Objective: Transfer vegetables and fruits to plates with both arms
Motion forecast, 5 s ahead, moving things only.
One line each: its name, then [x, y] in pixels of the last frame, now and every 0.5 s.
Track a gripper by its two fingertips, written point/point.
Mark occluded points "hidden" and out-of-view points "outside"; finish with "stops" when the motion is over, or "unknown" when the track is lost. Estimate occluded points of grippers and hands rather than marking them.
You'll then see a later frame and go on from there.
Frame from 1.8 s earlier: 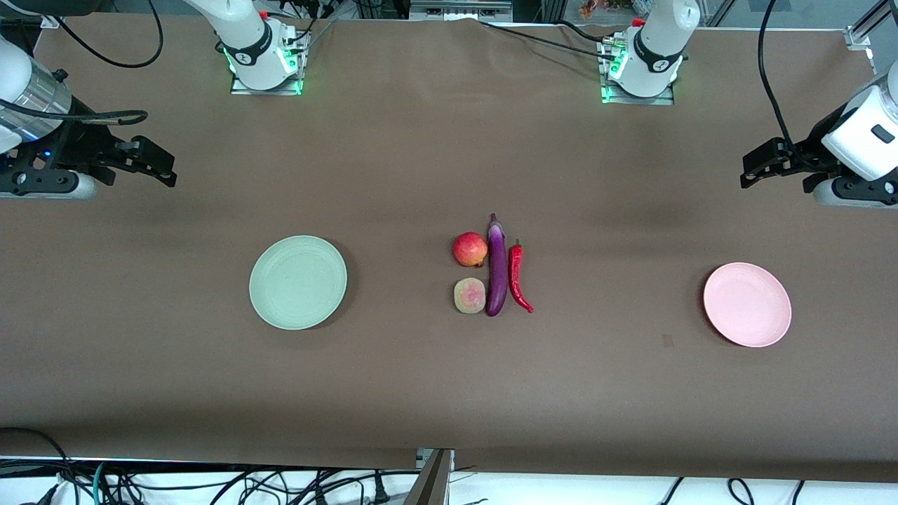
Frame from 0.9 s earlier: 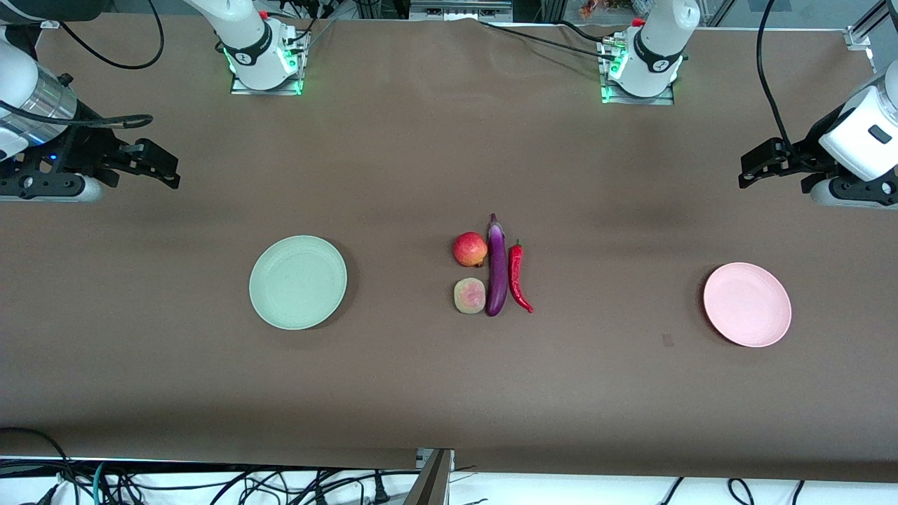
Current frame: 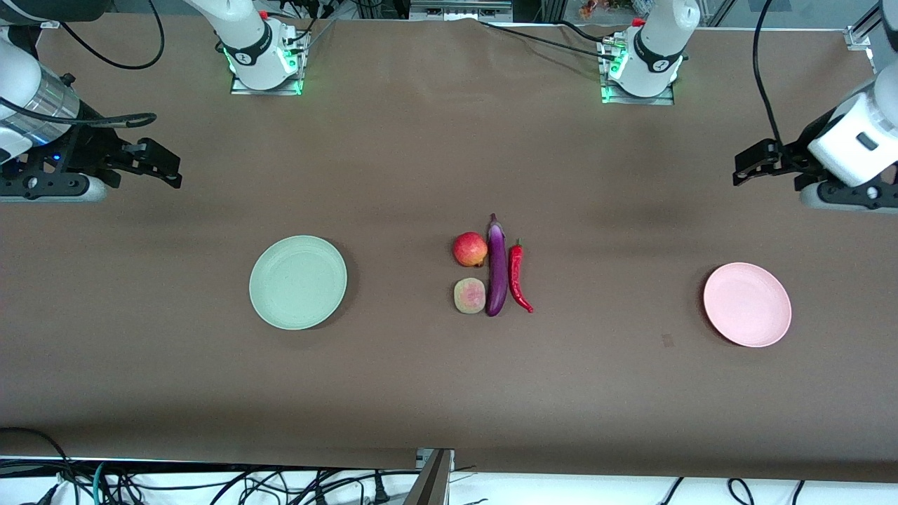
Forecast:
red chili pepper: [516, 278] [516, 278] [516, 278] [516, 278] [516, 277] [515, 272] [516, 270] [523, 267] [606, 266] [709, 277] [731, 296]
robot's left gripper: [734, 180]/[790, 184] [669, 212]/[715, 215] [568, 254]/[608, 247] [518, 288]/[554, 279] [517, 301]/[545, 292] [509, 304]/[531, 294] [505, 295]/[524, 285] [516, 288]/[522, 285] [586, 280]/[593, 278] [706, 291]/[715, 292] [723, 312]/[731, 316]
robot's right gripper: [121, 183]/[177, 183] [121, 183]/[177, 183] [120, 183]/[176, 184] [120, 183]/[175, 184] [119, 182]/[174, 184] [119, 181]/[174, 182] [119, 181]/[174, 182] [119, 181]/[174, 182] [120, 181]/[175, 183] [147, 203]/[200, 203] [303, 238]/[349, 239]

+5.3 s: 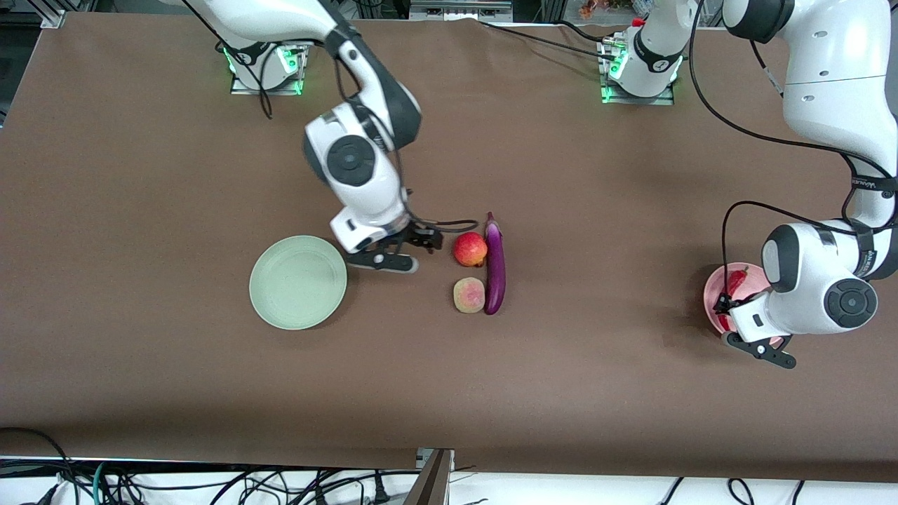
red pomegranate: [470, 250] [470, 250] [470, 250] [467, 251] [436, 261] [338, 289] [281, 295] stops
purple eggplant: [495, 265] [495, 265] [495, 265] [495, 265] [495, 265] [495, 265] [495, 265] [495, 265] [495, 265] [537, 271] [581, 278]
robot's left gripper: [719, 310]/[740, 319] [727, 276]/[771, 297] [705, 262]/[749, 284] [678, 268]/[722, 288] [677, 269]/[722, 288] [614, 265]/[656, 278] [528, 266]/[567, 274] [487, 256]/[522, 264] [480, 259]/[515, 267] [491, 266]/[505, 269] [554, 278]/[569, 281]
robot's right gripper: [392, 244]/[432, 249] [442, 234]/[480, 240] [447, 241]/[484, 245] [452, 247]/[484, 250] [423, 253]/[457, 255] [316, 282]/[352, 279] [260, 296]/[294, 293] [258, 298]/[297, 297] [294, 288]/[334, 290] [344, 276]/[383, 280] [396, 282]/[435, 286]

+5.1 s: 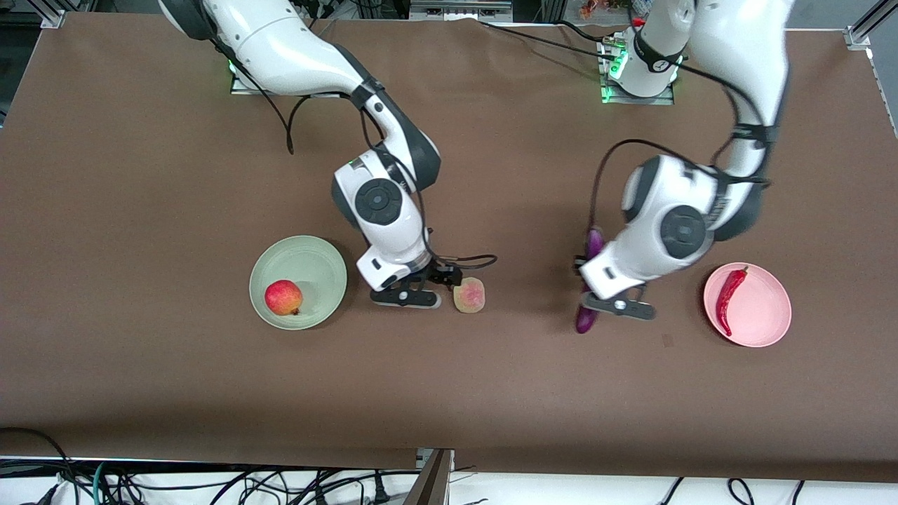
purple eggplant: [592, 279] [657, 282] [721, 285] [752, 290] [765, 296] stops
pale pink-green peach: [470, 295] [470, 295] [470, 295] [434, 303] [377, 314] [310, 275] [314, 264] stops
robot's left gripper: [588, 276]/[603, 280] [700, 278]/[715, 283] [733, 282]/[747, 287] [750, 289]/[763, 296] [757, 294]/[784, 308] [745, 288]/[787, 310] [707, 253]/[759, 271] [744, 219]/[801, 232] [759, 197]/[813, 202] [754, 166]/[811, 172] [756, 168]/[813, 174]
robot's right gripper: [412, 284]/[451, 287] [449, 287]/[486, 286] [447, 289]/[483, 286] [447, 295]/[475, 293] [354, 310]/[384, 307] [294, 275]/[323, 271] [293, 268]/[324, 264] [267, 264]/[311, 258] [217, 224]/[268, 219] [151, 175]/[204, 173] [115, 160]/[169, 157]

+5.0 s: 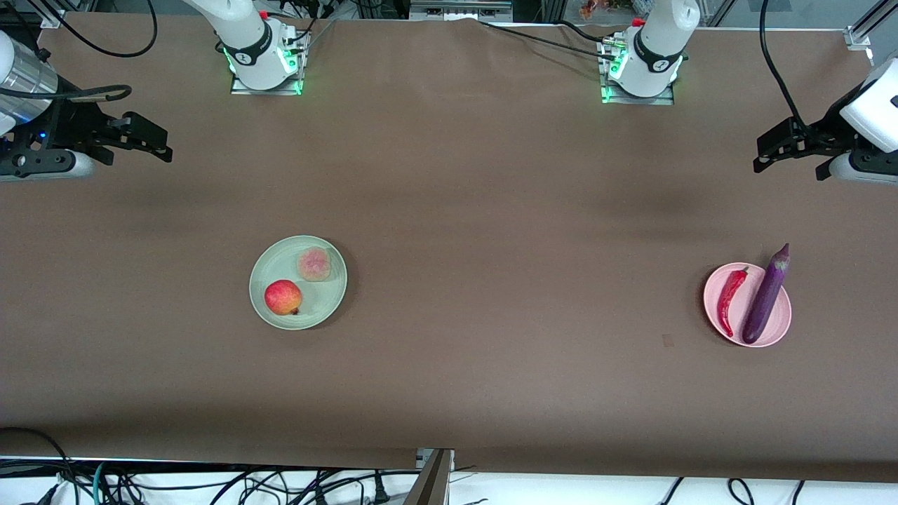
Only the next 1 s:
robot's right gripper: [115, 160]/[169, 157] [110, 160]/[165, 157] [95, 162]/[152, 160]

